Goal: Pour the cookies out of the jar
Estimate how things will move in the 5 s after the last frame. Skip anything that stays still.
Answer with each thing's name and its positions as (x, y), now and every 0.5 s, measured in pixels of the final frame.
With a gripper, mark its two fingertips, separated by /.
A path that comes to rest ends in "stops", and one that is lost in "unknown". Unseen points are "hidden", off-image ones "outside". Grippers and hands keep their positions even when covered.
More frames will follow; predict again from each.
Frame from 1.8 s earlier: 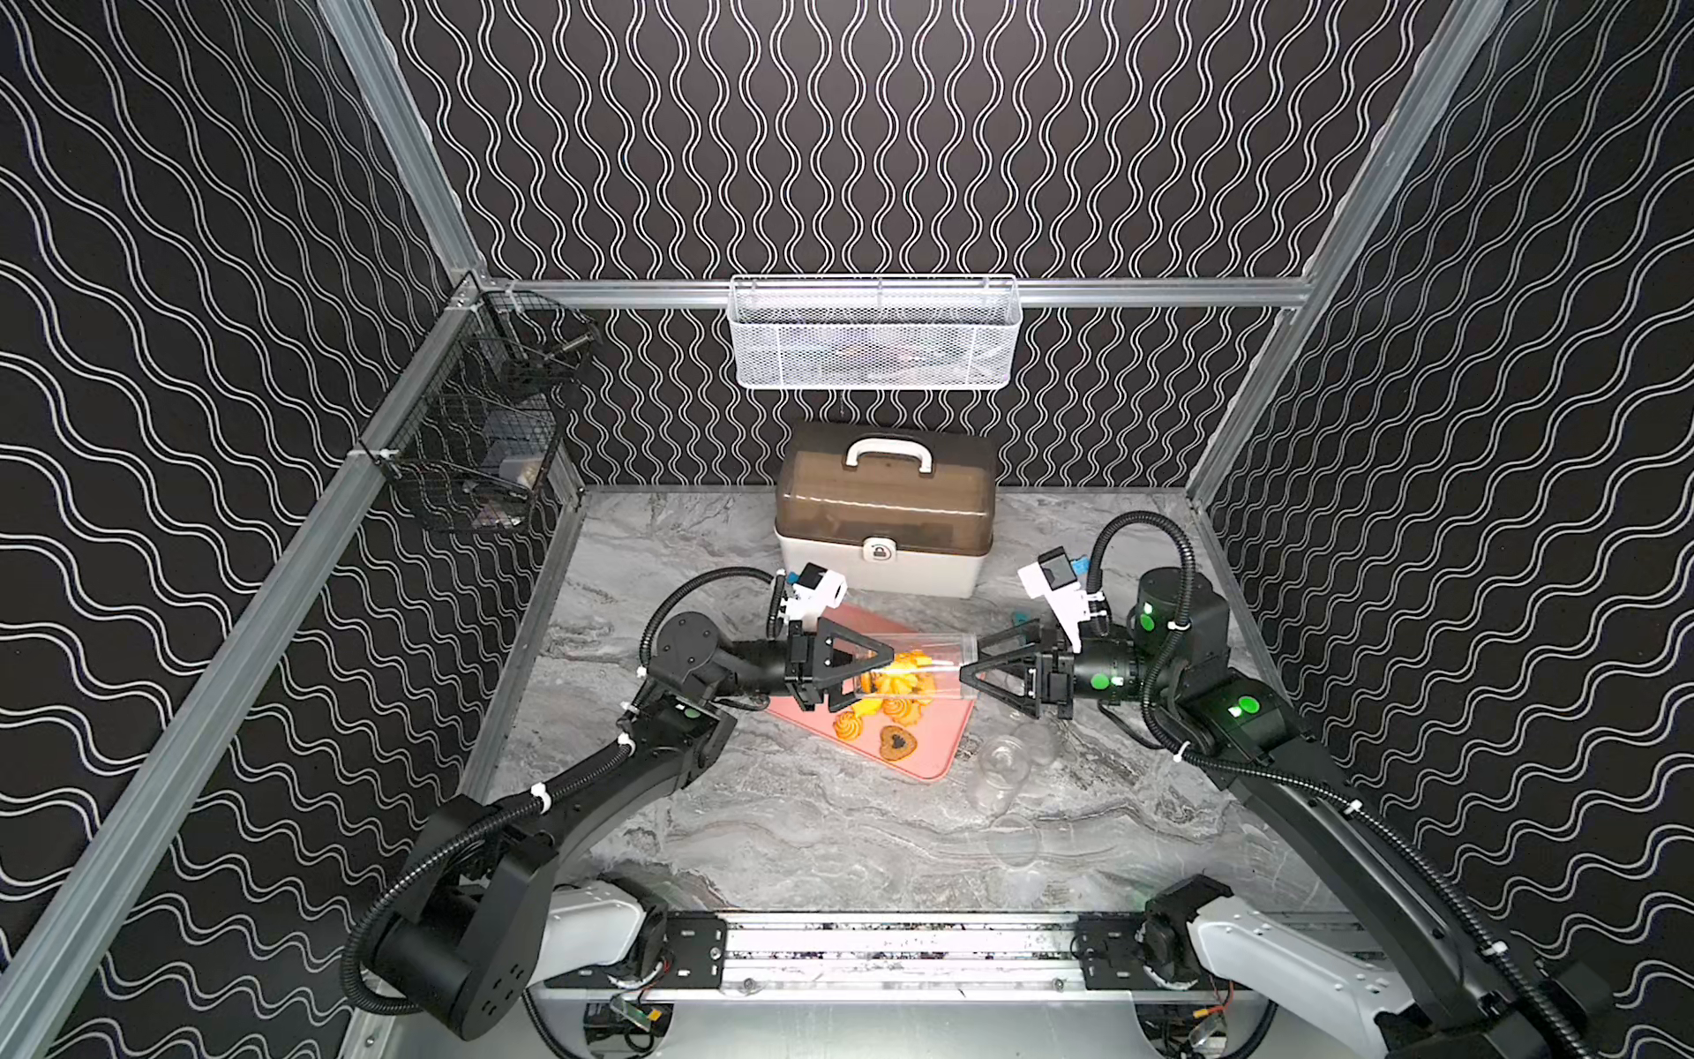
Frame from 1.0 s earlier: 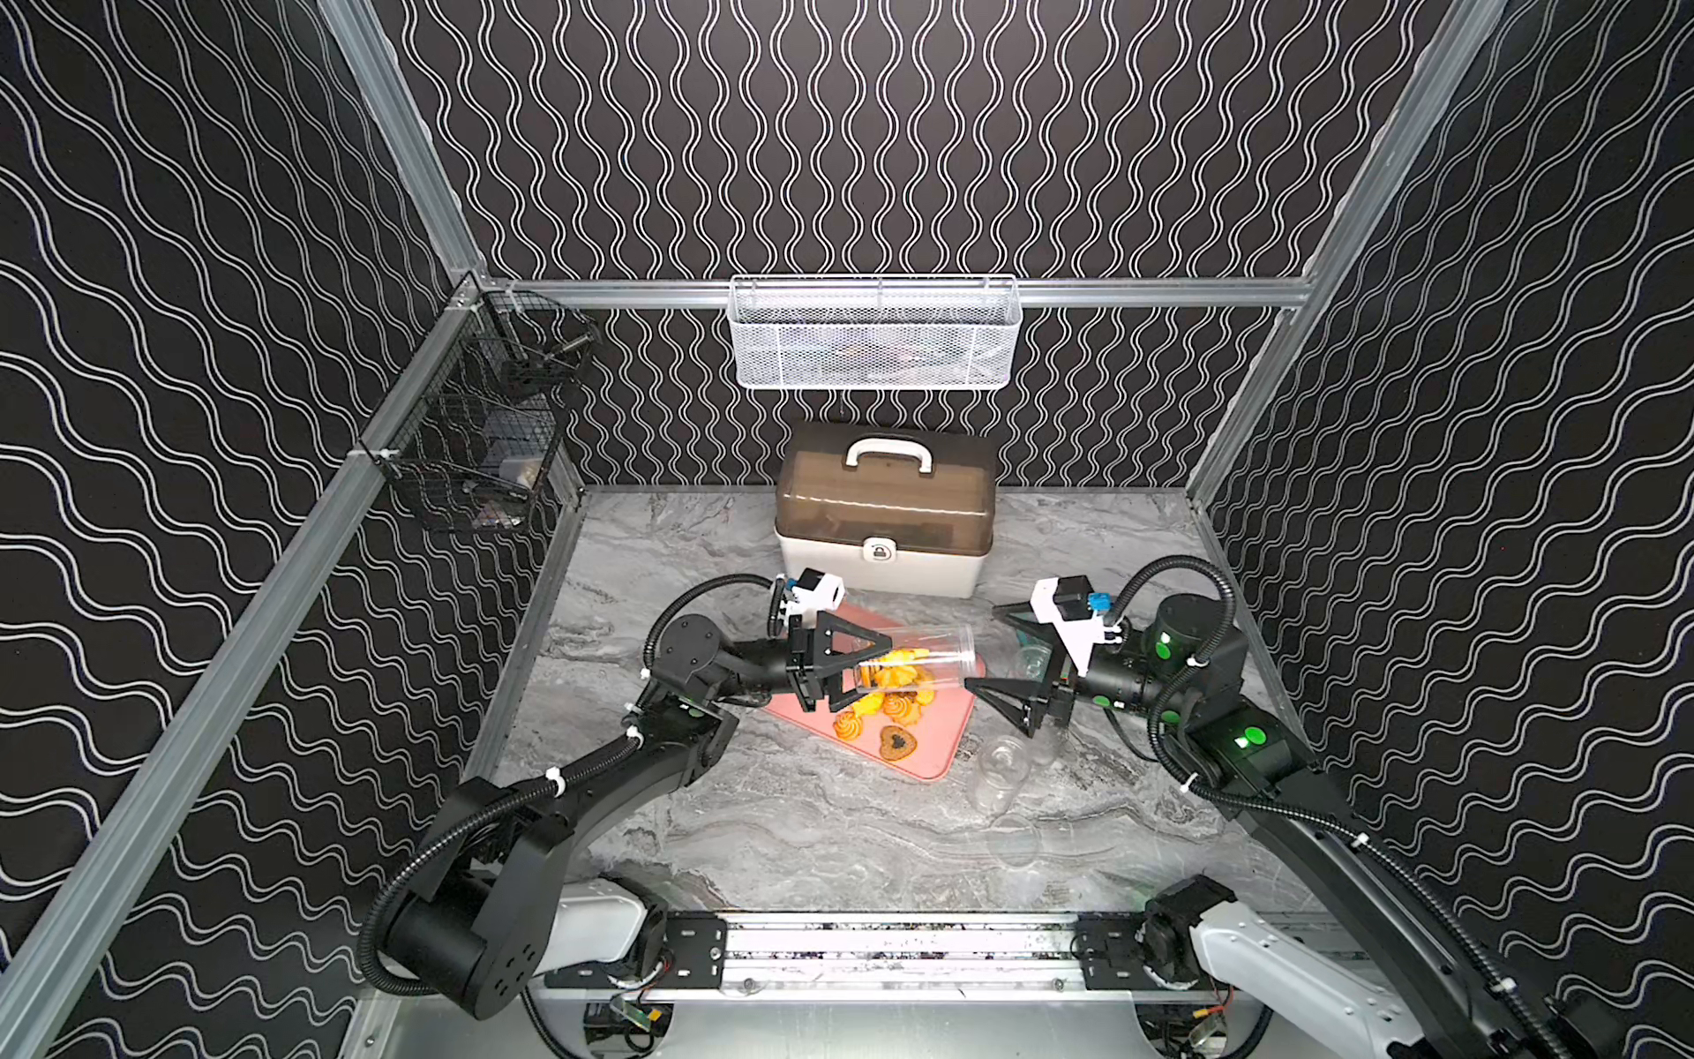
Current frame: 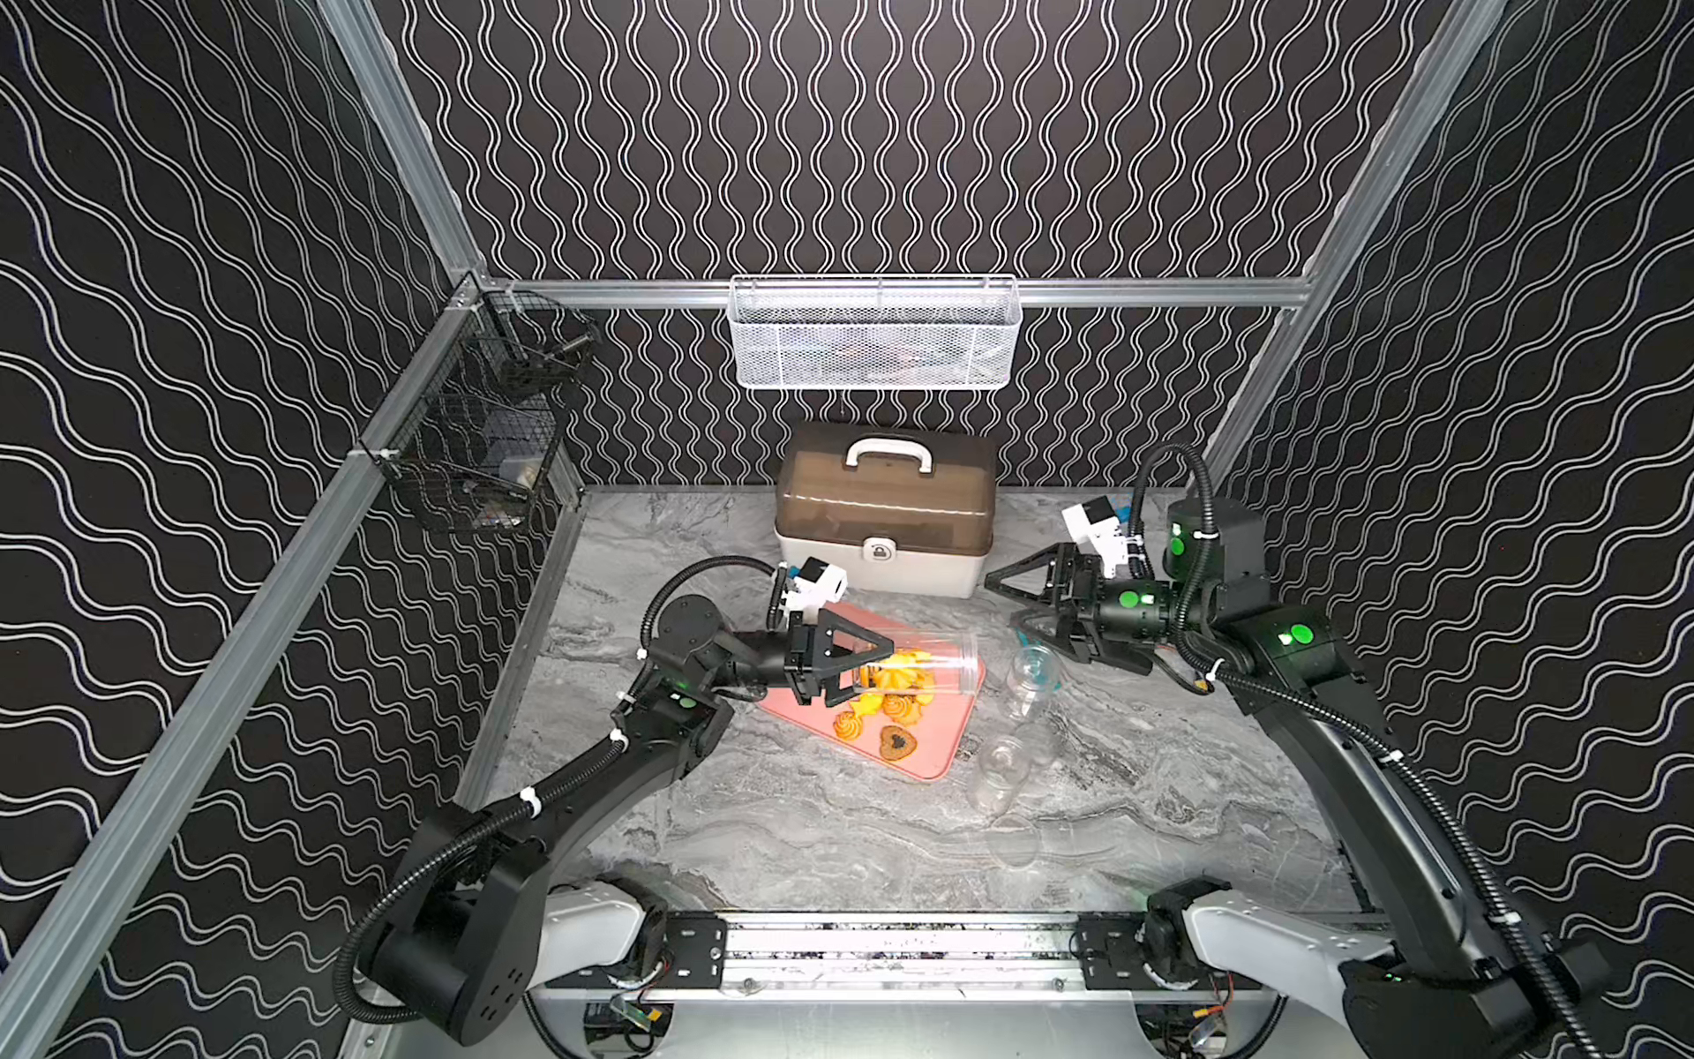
robot's right gripper: (987, 581)/(1011, 619) (986, 600)/(992, 653) (977, 616)/(978, 663) (959, 626)/(959, 662) (960, 627)/(960, 660) (966, 643)/(966, 653) (973, 667)/(975, 650) (973, 685)/(977, 640) (983, 675)/(988, 648) (983, 611)/(1003, 591) (962, 613)/(971, 657)

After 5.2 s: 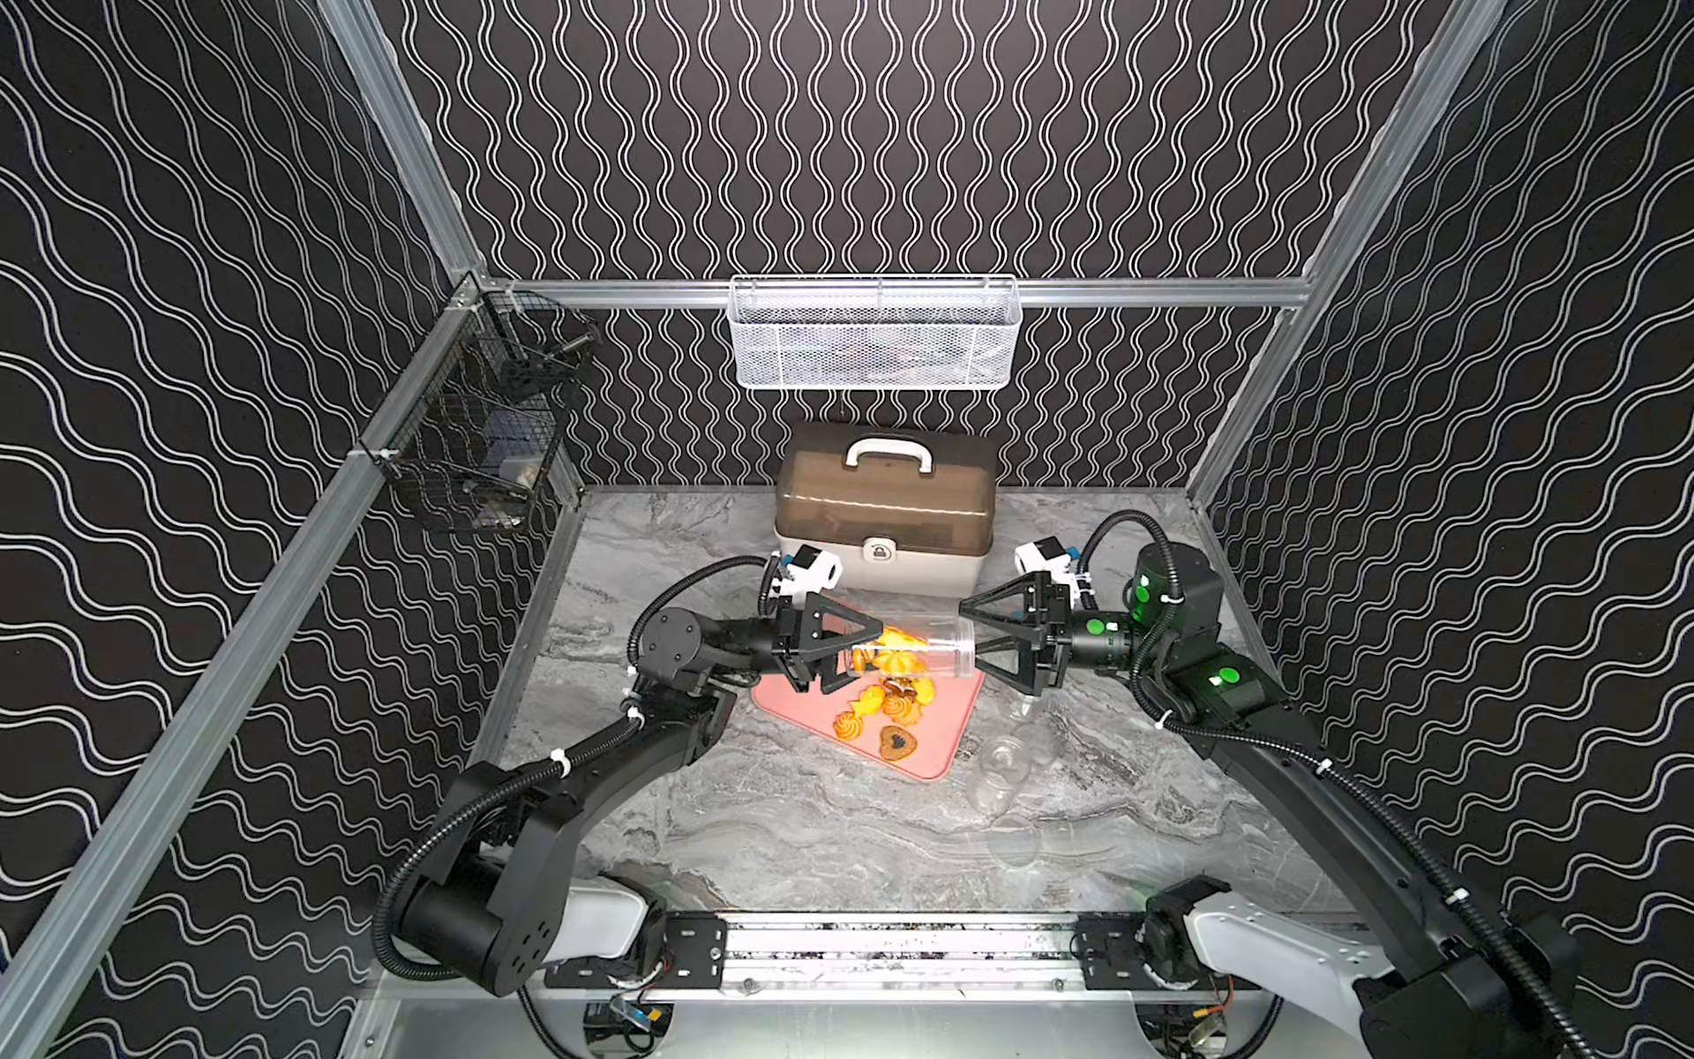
clear plastic jar: (908, 646) (908, 647) (908, 649) (904, 646) (899, 641) (893, 639) (879, 646) (861, 656) (848, 672) (836, 681) (826, 686)
round yellow cookie: (897, 641) (897, 641) (897, 641) (895, 637) (891, 636) (885, 638) (872, 646) (856, 656) (849, 671) (841, 678) (831, 683)
oblong orange cookie: (865, 654) (865, 654) (865, 654) (864, 652) (860, 651) (856, 651) (845, 657) (832, 664) (824, 676) (816, 681) (807, 686)
robot's left gripper: (888, 656)/(880, 629) (888, 653)/(879, 628) (888, 652)/(879, 627) (888, 652)/(878, 627) (884, 651)/(875, 625) (875, 647)/(869, 620) (852, 643)/(856, 619) (831, 664)/(847, 641) (825, 684)/(841, 659) (807, 677)/(831, 656) (799, 685)/(826, 664)
robot's right gripper: (961, 608)/(962, 653) (961, 608)/(956, 647) (955, 624)/(952, 660) (958, 627)/(957, 657) (981, 630)/(987, 645) (1040, 689)/(1075, 708) (1026, 734)/(1060, 753) (907, 814)/(949, 807) (881, 844)/(925, 834) (879, 845)/(924, 833) (869, 847)/(937, 823)

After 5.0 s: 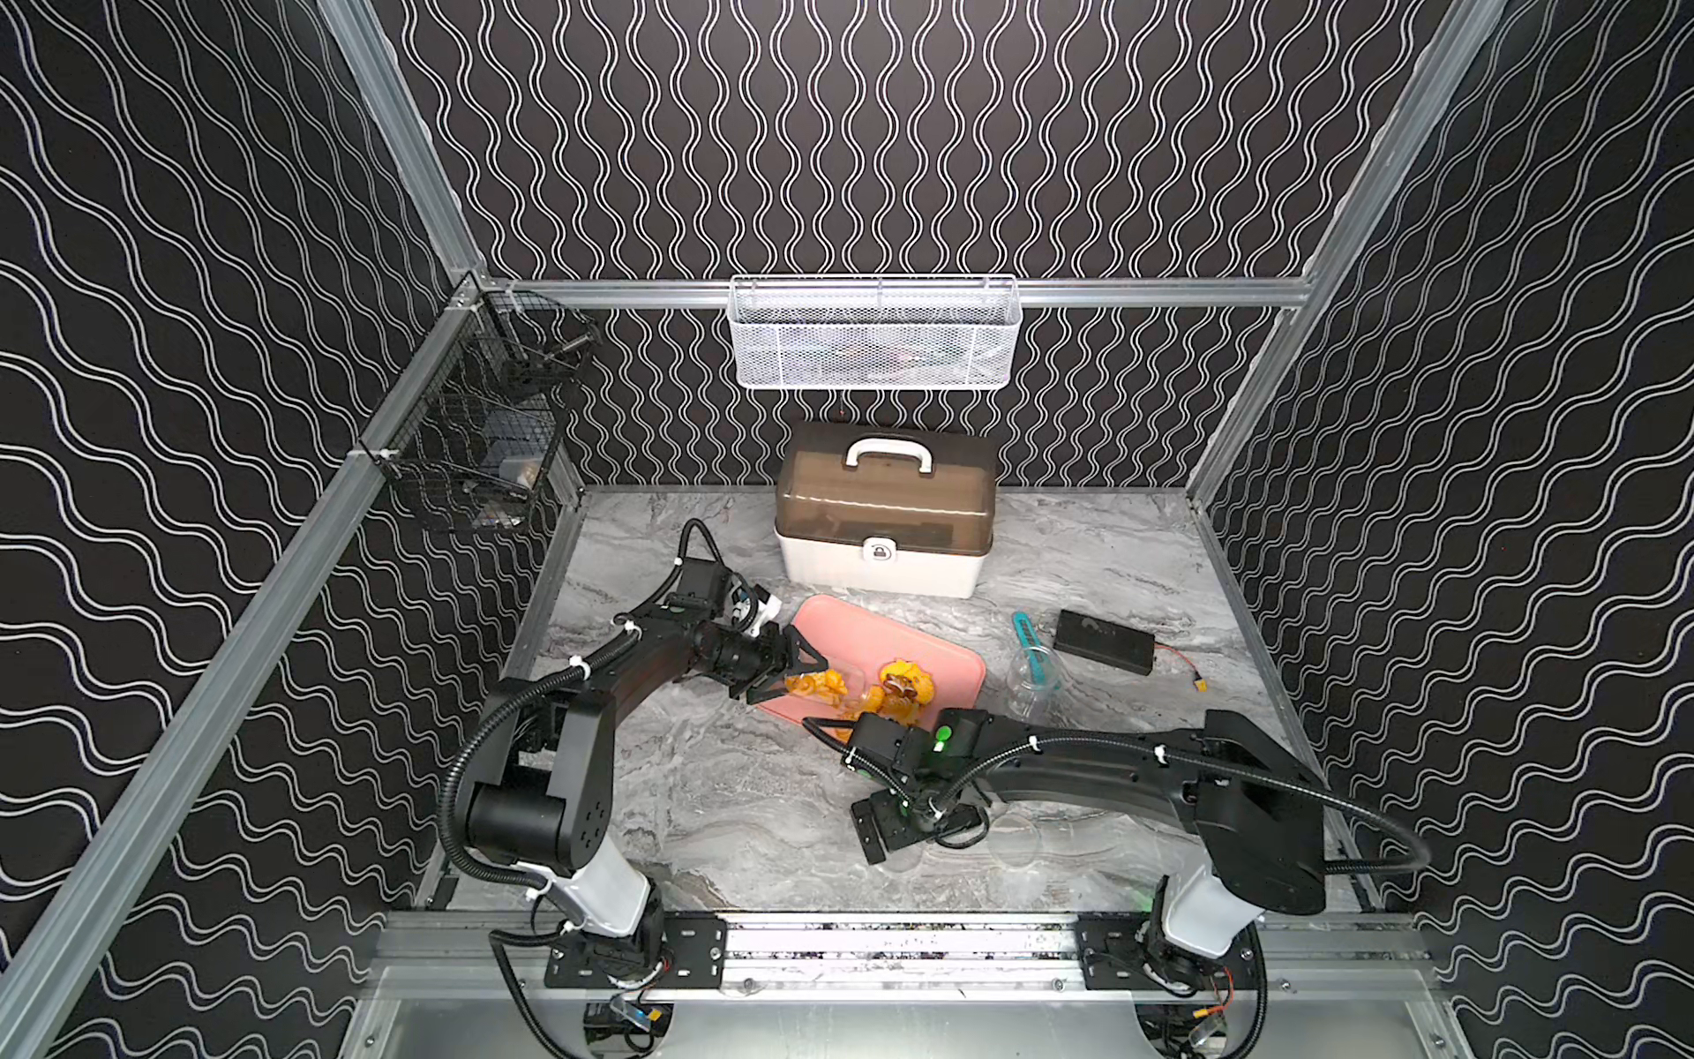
clear plastic jar: (826, 686) (825, 681) (821, 673) (816, 661) (817, 650) (817, 641) (810, 646) (793, 656) (777, 661) (762, 677) (755, 693)
round yellow cookie: (831, 683) (834, 679) (836, 675) (842, 671) (852, 657) (860, 646) stops
robot's left gripper: (799, 685)/(826, 664) (798, 682)/(825, 663) (797, 674)/(824, 655) (790, 668)/(816, 649) (786, 661)/(814, 643) (792, 643)/(817, 625) (786, 662)/(807, 642) (777, 667)/(799, 647) (738, 671)/(771, 653) (707, 683)/(747, 666) (705, 698)/(748, 682)
robot's right gripper: (869, 847)/(937, 823) (871, 759)/(938, 746) (925, 739)/(987, 741) (924, 743)/(985, 744) (923, 739)/(984, 740) (935, 724)/(997, 727) (957, 715)/(1021, 719) (947, 719)/(1011, 720) (893, 760)/(960, 745) (853, 828)/(924, 799) (846, 866)/(917, 832)

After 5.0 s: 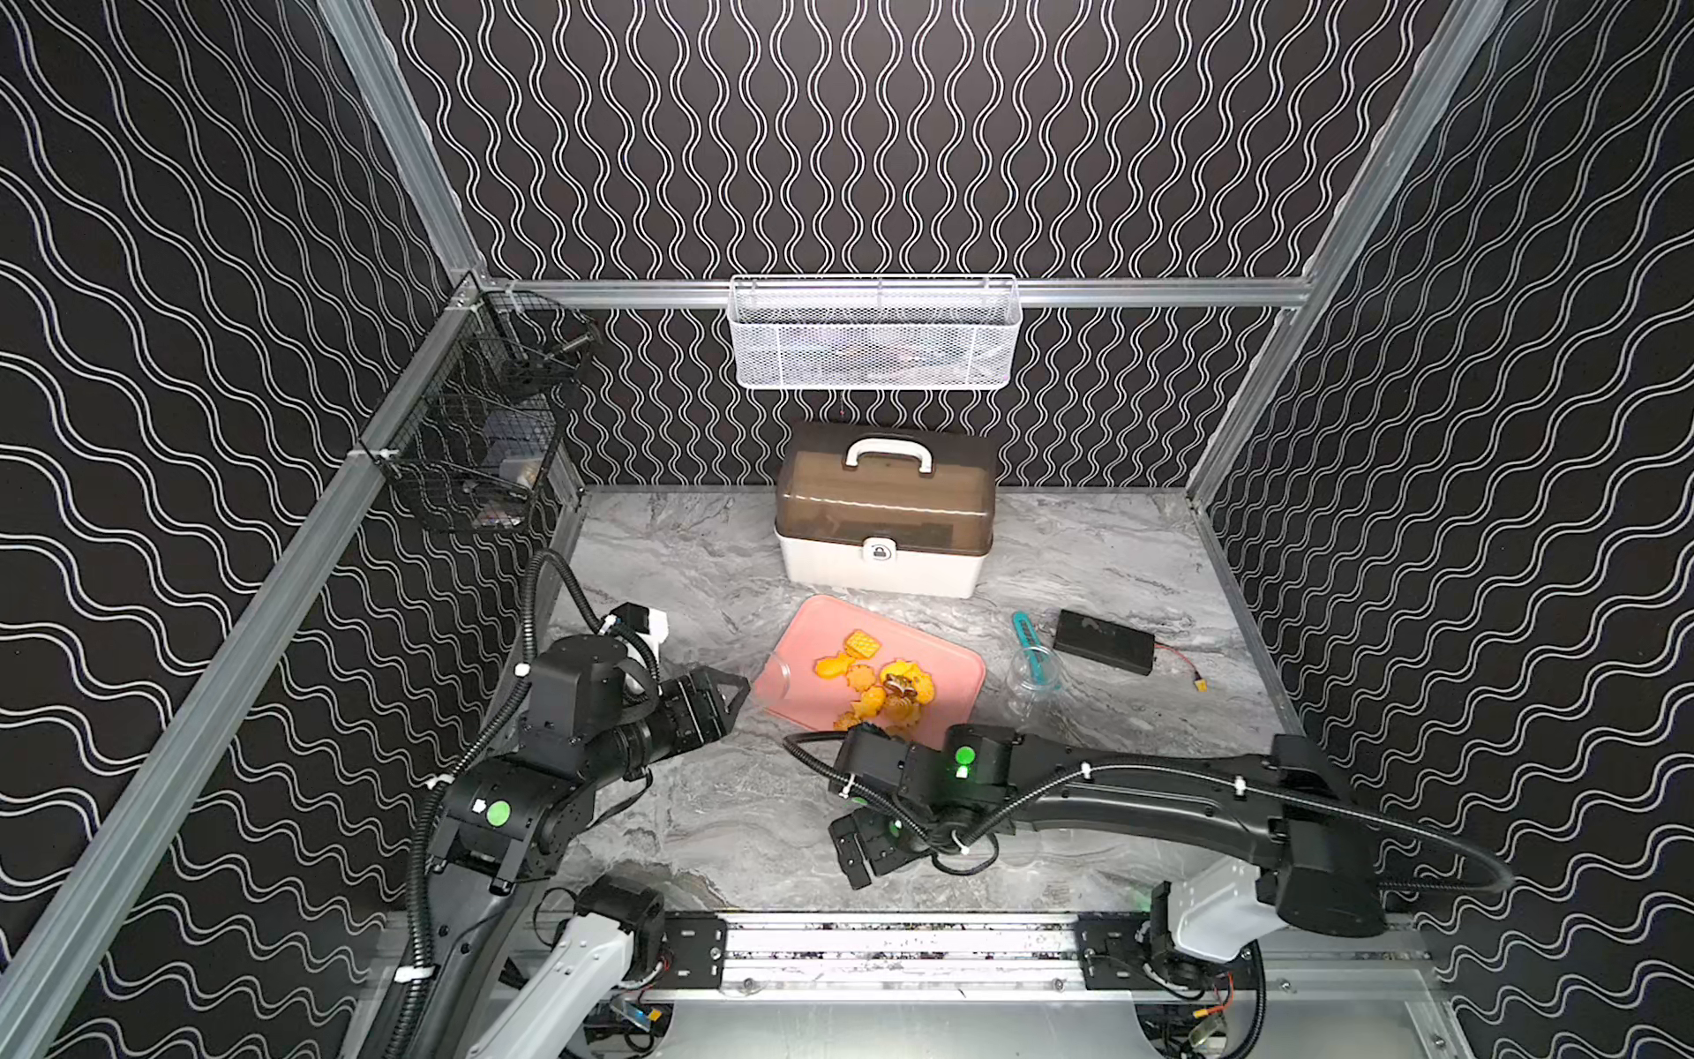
clear plastic jar: (754, 694) (778, 686) (826, 649) (855, 629) (864, 623) (869, 625) stops
robot's left gripper: (706, 700)/(748, 685) (737, 701)/(773, 686) (796, 661)/(816, 646) (833, 643)/(835, 623) (840, 635)/(836, 616) (845, 644)/(842, 623) (847, 645)/(845, 625) (847, 646)/(846, 626) (847, 646)/(846, 626) (838, 649)/(846, 621) (705, 658)/(770, 646)
robot's right gripper: (843, 863)/(914, 831) (872, 704)/(923, 712) (940, 634)/(962, 657) (934, 626)/(938, 659) (908, 614)/(903, 648) (904, 597)/(900, 624) (906, 608)/(902, 632) (906, 613)/(902, 641) stops

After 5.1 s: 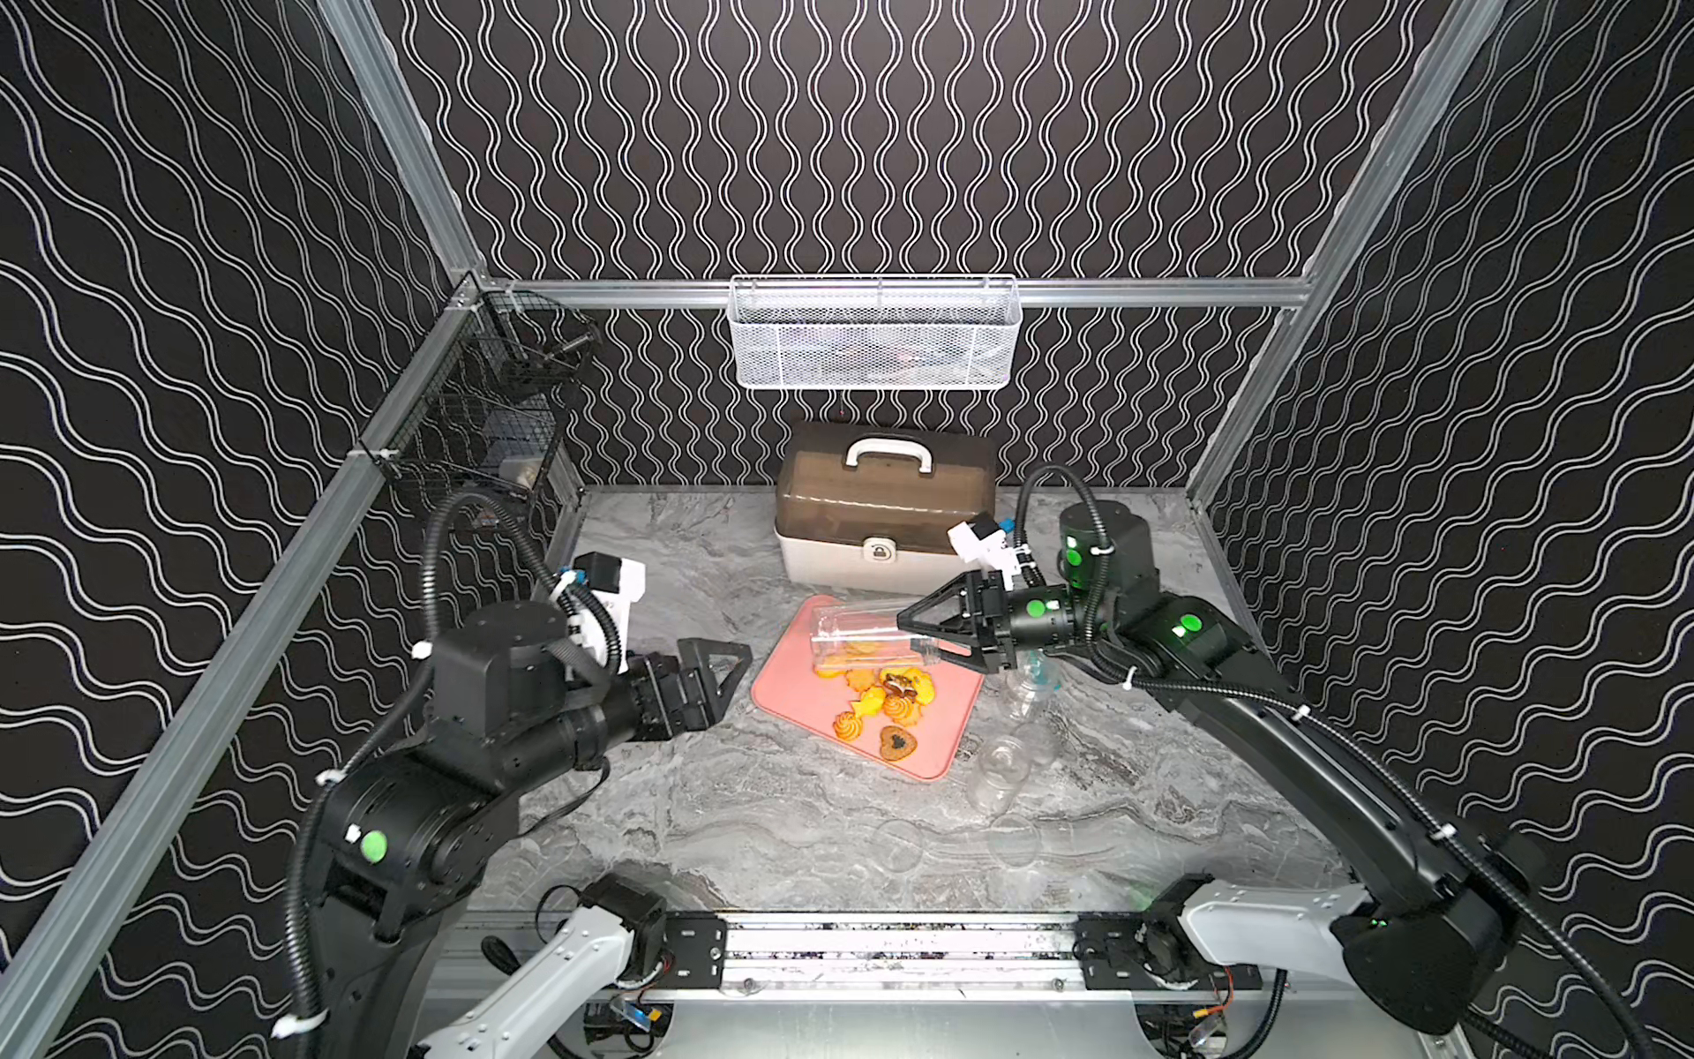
clear plastic jar: (871, 638) (797, 683) (783, 717) (806, 745) (821, 757) stops
robot's left gripper: (683, 662)/(752, 652) (630, 680)/(706, 673) (617, 704)/(695, 696) (619, 706)/(699, 699) (622, 706)/(701, 699) (622, 705)/(701, 698) (624, 703)/(703, 696) (615, 692)/(696, 684) (671, 649)/(750, 638) (648, 634)/(724, 623) (648, 630)/(718, 630)
robot's right gripper: (898, 622)/(911, 644) (780, 673)/(818, 675) (744, 734)/(785, 718) (788, 754)/(829, 729) (805, 769)/(848, 739) (797, 777)/(858, 734) (795, 776)/(859, 732) (859, 634)/(934, 620) (1122, 567)/(1179, 610) (1124, 620)/(1178, 657) (1119, 620)/(1176, 648)

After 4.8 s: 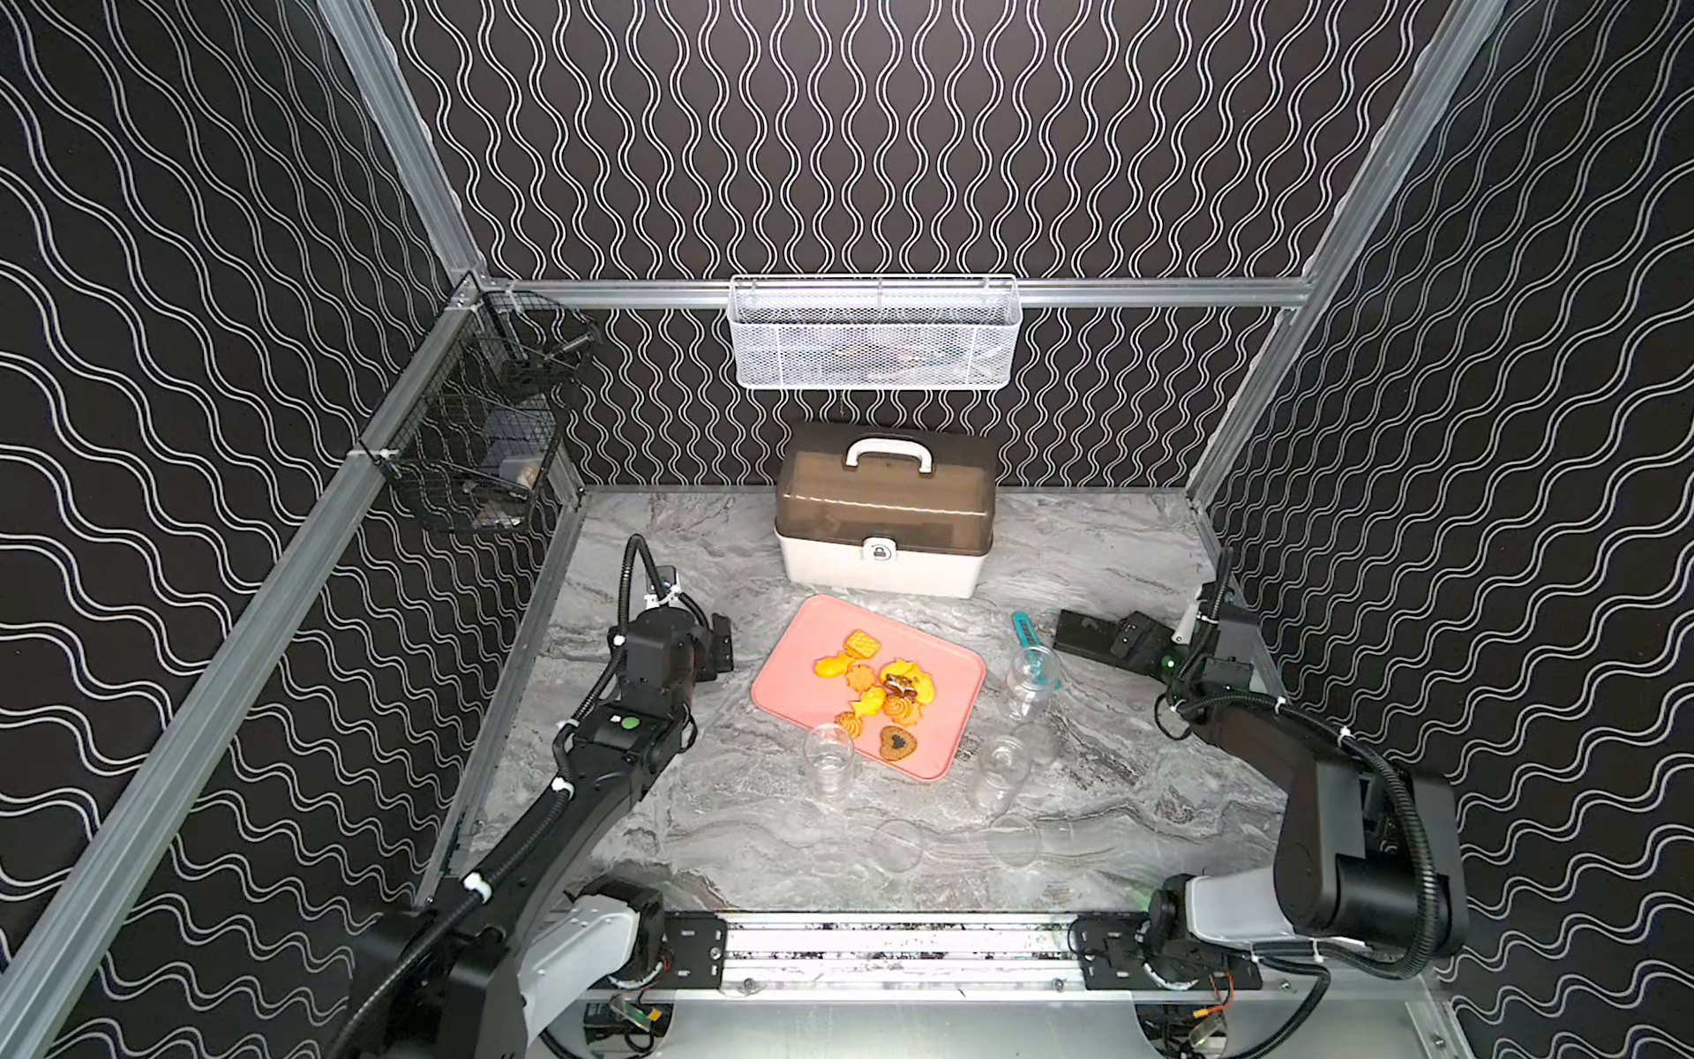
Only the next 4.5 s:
robot's left gripper: (641, 623)/(714, 617) (662, 633)/(729, 638) (667, 632)/(732, 636) stops
robot's right gripper: (1120, 624)/(1176, 654) (1116, 617)/(1173, 642) (1112, 618)/(1168, 641) (1106, 621)/(1163, 642) (1100, 625)/(1159, 642) (1093, 632)/(1152, 646) stops

